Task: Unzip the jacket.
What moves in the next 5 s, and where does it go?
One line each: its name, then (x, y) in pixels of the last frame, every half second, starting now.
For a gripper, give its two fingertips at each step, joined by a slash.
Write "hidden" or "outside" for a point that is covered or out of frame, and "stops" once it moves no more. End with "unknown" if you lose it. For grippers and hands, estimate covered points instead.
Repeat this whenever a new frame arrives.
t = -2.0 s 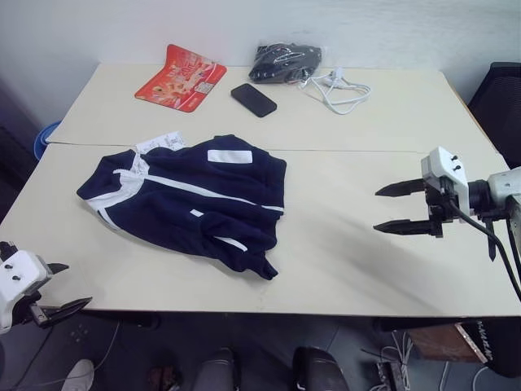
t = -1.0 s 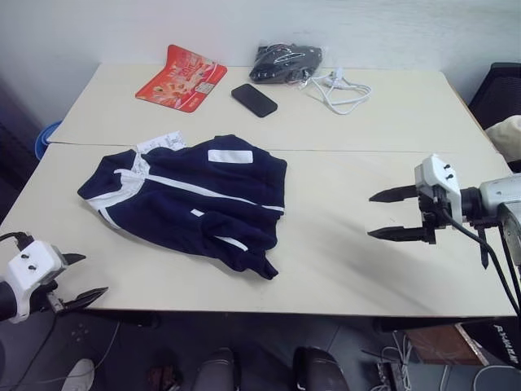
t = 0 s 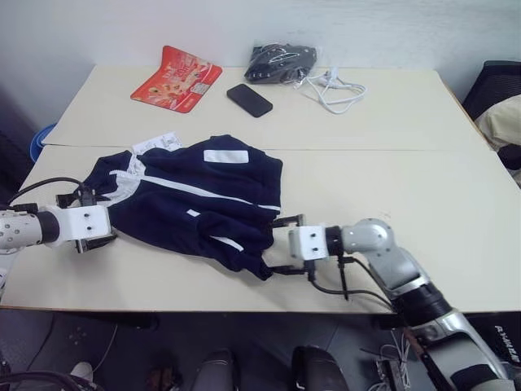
navy jacket with white zipper: (198, 202) (191, 200) (198, 202) (262, 211) (308, 237) (306, 240) stops
paper tags on zipper pull: (157, 145) (153, 146) (155, 145) (141, 196) (192, 200) (193, 200) (193, 200) (193, 200) (193, 200) (195, 198) (198, 199)
left gripper: (112, 199)/(117, 236) (112, 213)/(114, 224) (130, 218)/(131, 223) (220, 250)/(220, 256) (241, 283)/(239, 288) (231, 288)/(230, 293) (221, 262)/(215, 302) (191, 222)/(186, 267) (212, 168)/(218, 204) (221, 189)/(212, 218) (223, 191)/(211, 216)
right gripper: (265, 225)/(263, 270) (254, 226)/(255, 251) (269, 232)/(269, 238) (362, 235)/(362, 240) (418, 292)/(418, 297) (415, 290)/(416, 301) (416, 264)/(420, 311) (421, 213)/(423, 257) (336, 184)/(337, 234) (341, 181)/(339, 230) (343, 178)/(339, 224)

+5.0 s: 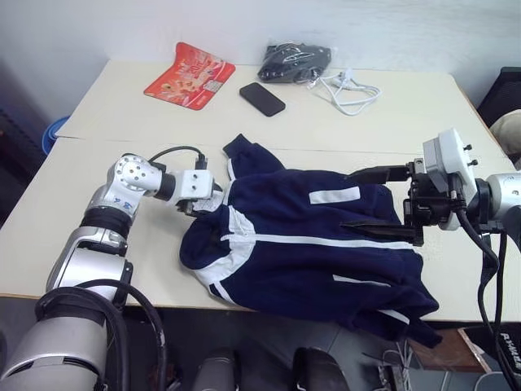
navy jacket with white zipper: (306, 241) (303, 240) (303, 239) (306, 240) (305, 240) (305, 240) (305, 240) (299, 239) (293, 238) stops
paper tags on zipper pull: (198, 199) (186, 198) (211, 187) (292, 187) (309, 215) (297, 212) (286, 213) (280, 213) (274, 214) (267, 204) (265, 197)
left gripper: (223, 191)/(211, 216) (213, 193)/(208, 205) (233, 177)/(232, 182) (295, 184)/(293, 190) (309, 222)/(300, 234) (288, 210)/(272, 236) (236, 204)/(226, 239) (223, 184)/(224, 221) (230, 194)/(230, 231) stops
right gripper: (343, 178)/(339, 224) (340, 176)/(337, 222) (340, 178)/(337, 223) (351, 193)/(344, 239) (360, 208)/(352, 253) (351, 209)/(344, 252) (339, 209)/(333, 249) (309, 190)/(303, 229) (279, 195)/(278, 230) (267, 202)/(267, 222) (264, 205)/(266, 212)

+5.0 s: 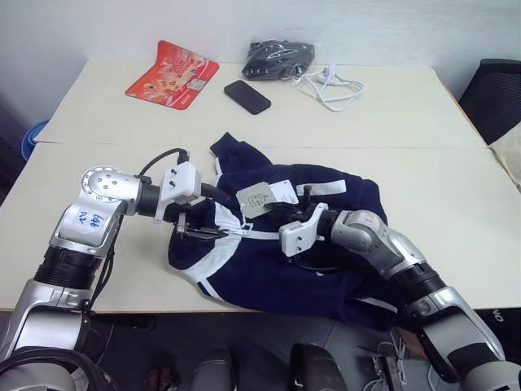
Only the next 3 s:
paper tags on zipper pull: (265, 197) (288, 204) (299, 207) (327, 208) (364, 210) (440, 202) (496, 187)
left gripper: (230, 197)/(230, 235) (238, 215)/(234, 251) (239, 218)/(239, 241) (235, 225)/(233, 245) stops
right gripper: (264, 205)/(266, 212) (294, 211)/(296, 215) (306, 212)/(308, 216) (337, 212)/(338, 215) (376, 213)/(377, 216) (454, 205)/(455, 208) (513, 191)/(514, 194)

